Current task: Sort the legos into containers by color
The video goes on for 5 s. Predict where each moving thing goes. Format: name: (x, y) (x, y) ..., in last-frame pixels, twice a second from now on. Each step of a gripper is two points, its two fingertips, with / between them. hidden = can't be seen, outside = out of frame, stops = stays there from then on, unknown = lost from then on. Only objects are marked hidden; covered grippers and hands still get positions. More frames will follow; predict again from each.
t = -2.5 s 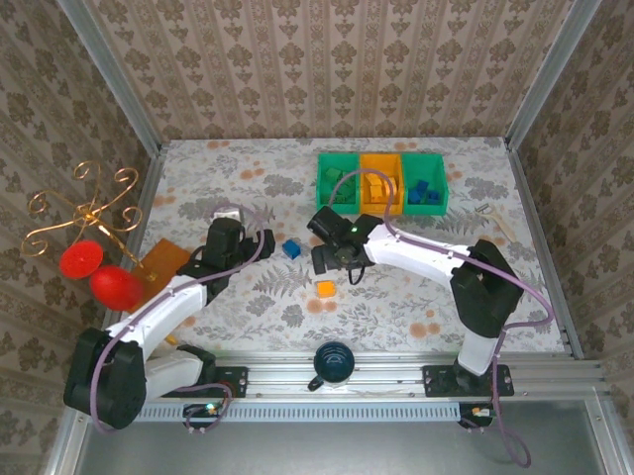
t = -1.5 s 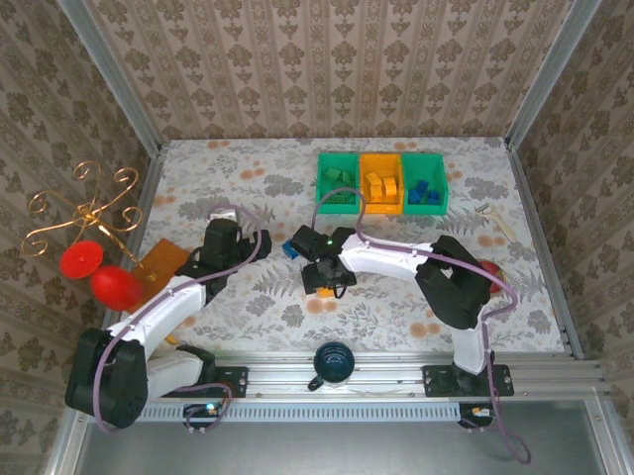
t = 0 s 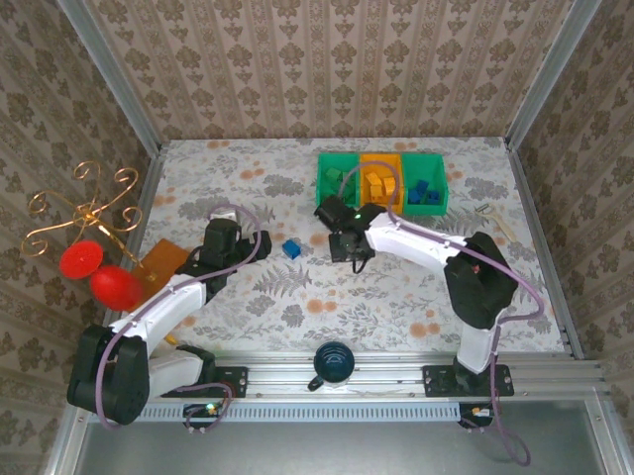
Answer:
robot's left gripper: (230, 243)/(262, 237) (231, 244)/(263, 237) (232, 244)/(265, 238) (236, 244)/(269, 239) (254, 247)/(287, 248) (270, 248)/(301, 250) (283, 251)/(306, 252) (291, 242)/(313, 245) (291, 243)/(305, 246) (292, 243)/(302, 245) (320, 213)/(329, 216)
robot's right gripper: (342, 254)/(357, 253) (371, 202)/(386, 203) (375, 177)/(388, 179) (370, 170)/(390, 171) (375, 177)/(400, 178) (384, 207)/(420, 211) (394, 216)/(430, 224) (393, 222)/(429, 230) (394, 220)/(430, 229) (400, 222)/(436, 231) (429, 232)/(466, 247)

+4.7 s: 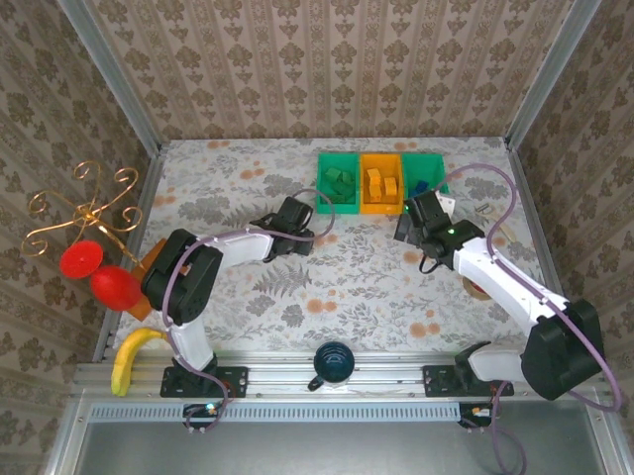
robot's left gripper: (297, 237)/(307, 240) (343, 194)/(352, 198) (404, 177)/(411, 183) (422, 171)/(431, 179) (417, 159)/(436, 175) (375, 139)/(405, 159) (316, 185)/(348, 200) (266, 213)/(301, 223) (215, 242)/(253, 244) (167, 248)/(205, 239) (180, 241)/(215, 235)
robot's right gripper: (408, 227)/(445, 237) (446, 238)/(481, 256) (460, 242)/(494, 265) (459, 245)/(493, 267) (456, 244)/(490, 266) (451, 241)/(486, 261) (447, 236)/(481, 255) (441, 232)/(475, 250) (437, 230)/(471, 247) (440, 224)/(474, 240) (439, 218)/(473, 234)

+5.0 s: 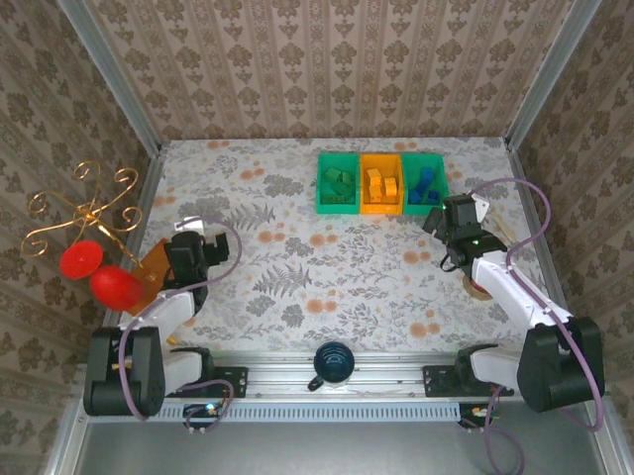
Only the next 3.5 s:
robot's left gripper: (180, 240)/(216, 235) (186, 229)/(221, 228) (199, 226)/(232, 228) (194, 225)/(228, 226) stops
robot's right gripper: (439, 218)/(473, 234) (438, 206)/(473, 219) (437, 209)/(473, 217) (430, 211)/(467, 213) (424, 222)/(460, 222) (432, 219)/(466, 222) (422, 218)/(455, 218) (422, 219)/(455, 218)

